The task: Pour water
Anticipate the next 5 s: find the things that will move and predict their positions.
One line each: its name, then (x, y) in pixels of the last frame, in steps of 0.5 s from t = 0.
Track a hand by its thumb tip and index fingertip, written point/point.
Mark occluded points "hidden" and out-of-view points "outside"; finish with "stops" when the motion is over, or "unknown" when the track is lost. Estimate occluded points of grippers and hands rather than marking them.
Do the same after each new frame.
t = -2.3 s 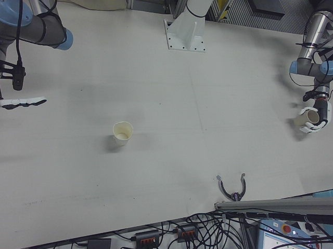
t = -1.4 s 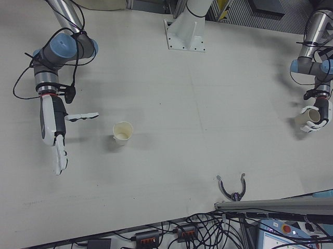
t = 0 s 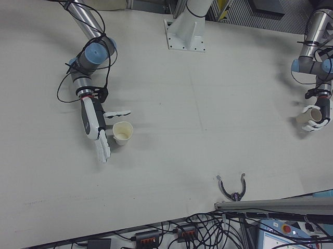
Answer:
left robot hand: (131, 112)/(109, 157) (133, 113)/(110, 157) (134, 115)/(111, 158) (136, 116)/(113, 158) (137, 117)/(119, 155) (138, 118)/(127, 151) (138, 119)/(130, 146) (135, 120)/(130, 143) (132, 122)/(129, 143) stops

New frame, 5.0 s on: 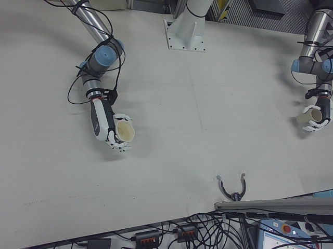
white paper cup: (124, 132) (126, 130) (130, 129) (136, 128) (150, 121) (176, 106) (202, 90) (204, 89) (205, 89) (190, 95) (163, 106)
beige paper cup: (309, 116) (309, 116) (291, 114) (260, 110) (239, 107) (234, 104) (229, 101) hidden hidden hidden hidden
left robot hand: (132, 122)/(129, 144) (135, 120)/(130, 143) (139, 118)/(134, 142) (146, 117)/(140, 141) (160, 111)/(157, 134) (188, 99)/(191, 117) (216, 86)/(224, 100) (219, 85)/(229, 99) (221, 85)/(233, 99) (205, 88)/(214, 109) (175, 94)/(178, 126)
right robot hand: (302, 112)/(309, 122) (302, 111)/(308, 121) (284, 108)/(289, 118) (253, 103)/(256, 114) (233, 98)/(233, 110) (227, 95)/(228, 107) (222, 92)/(223, 105) (218, 92)/(219, 105) (214, 92)/(214, 105) (228, 97)/(229, 109) (256, 106)/(259, 117)

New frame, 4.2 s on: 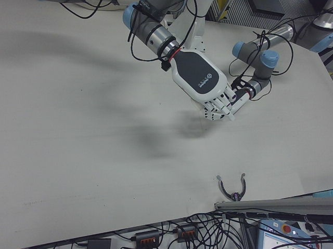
white paper cup: (206, 88) (179, 100) (152, 111) (129, 121) (114, 128) (99, 135) (91, 139) stops
beige paper cup: hidden hidden hidden (294, 121) (301, 120) (308, 119) (311, 118) (311, 118) (311, 119) (310, 121) (306, 127)
left robot hand: (222, 85)/(235, 99) (192, 91)/(199, 116) (163, 97)/(163, 133) (139, 104)/(133, 146) (125, 113)/(114, 150) (111, 122)/(95, 155) (104, 127)/(85, 157) stops
right robot hand: (212, 92)/(212, 105) (240, 101)/(242, 113) (268, 109)/(272, 121) (288, 115)/(293, 126) (294, 114)/(300, 125) (301, 114)/(307, 124) (304, 114)/(311, 123) (304, 114)/(311, 123) (304, 114)/(311, 125) (306, 113)/(314, 127) (310, 108)/(321, 130)

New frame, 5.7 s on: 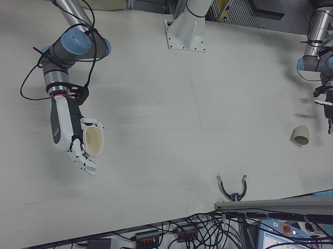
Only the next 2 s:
white paper cup: (92, 141) (92, 138) (92, 136) (95, 134) (100, 132)
left robot hand: (104, 129)/(85, 159) (103, 127)/(89, 159) (102, 124)/(93, 159) (104, 123)/(95, 160) (110, 122)/(94, 161)
right robot hand: (314, 102)/(330, 133) (317, 99)/(331, 130) (319, 97)/(332, 127) (321, 94)/(332, 123) (322, 91)/(332, 120)

